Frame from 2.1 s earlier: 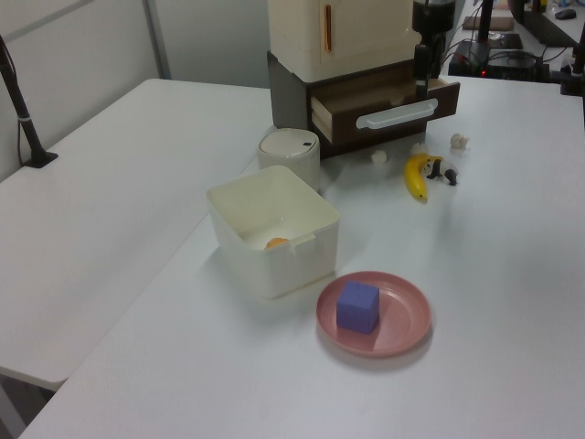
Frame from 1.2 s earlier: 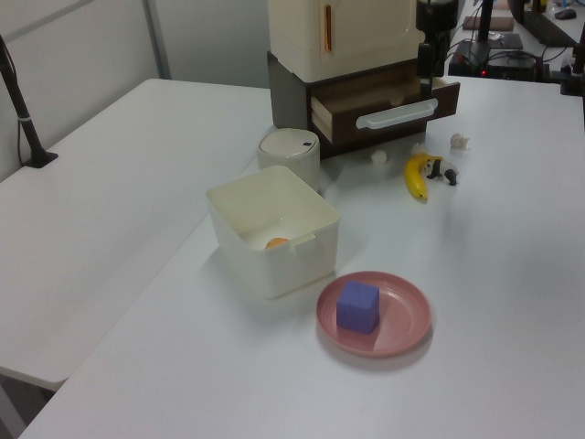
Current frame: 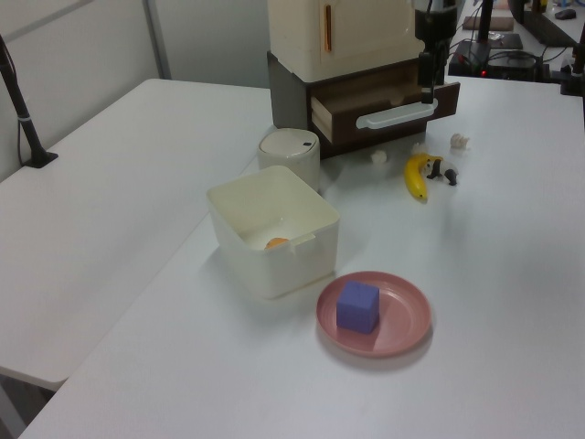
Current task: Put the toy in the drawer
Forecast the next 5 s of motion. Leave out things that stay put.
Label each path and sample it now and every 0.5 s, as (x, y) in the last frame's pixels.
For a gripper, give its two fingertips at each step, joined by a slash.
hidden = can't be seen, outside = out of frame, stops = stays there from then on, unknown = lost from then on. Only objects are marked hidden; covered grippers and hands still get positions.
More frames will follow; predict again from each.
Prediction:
black and white panda toy: (441, 170) (441, 170) (441, 170) (441, 170) (441, 170) (441, 170) (439, 170) (440, 173) (443, 155) (411, 101) (379, 88)
gripper: (437, 85)/(427, 102) (438, 87)/(428, 104) (443, 95)/(437, 113) (454, 128)/(452, 149) (456, 136)/(450, 157) (459, 153)/(452, 173) (453, 167)/(449, 176) (454, 168)/(451, 177) (460, 151)/(458, 160) (426, 99)/(422, 105) (391, 87)/(385, 92)

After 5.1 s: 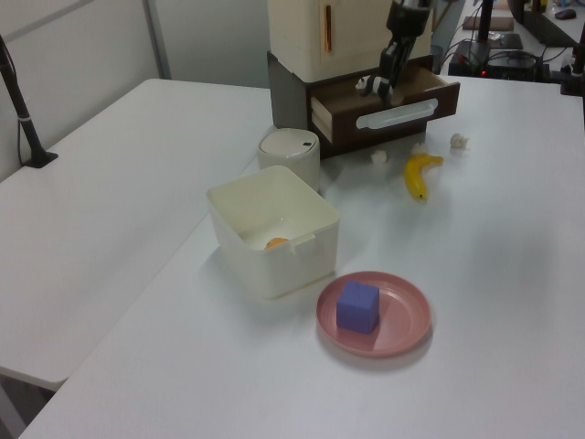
black and white panda toy: (375, 87) (373, 85) (370, 92) (371, 102) stops
gripper: (389, 86)/(382, 92) (387, 85)/(379, 90) (384, 93)/(375, 98) (382, 104)/(374, 109) (386, 102)/(370, 112) (387, 95)/(367, 108) (390, 81)/(368, 92) (404, 66)/(383, 76) (420, 65)/(403, 80) (423, 72)/(408, 90) (422, 74)/(411, 93)

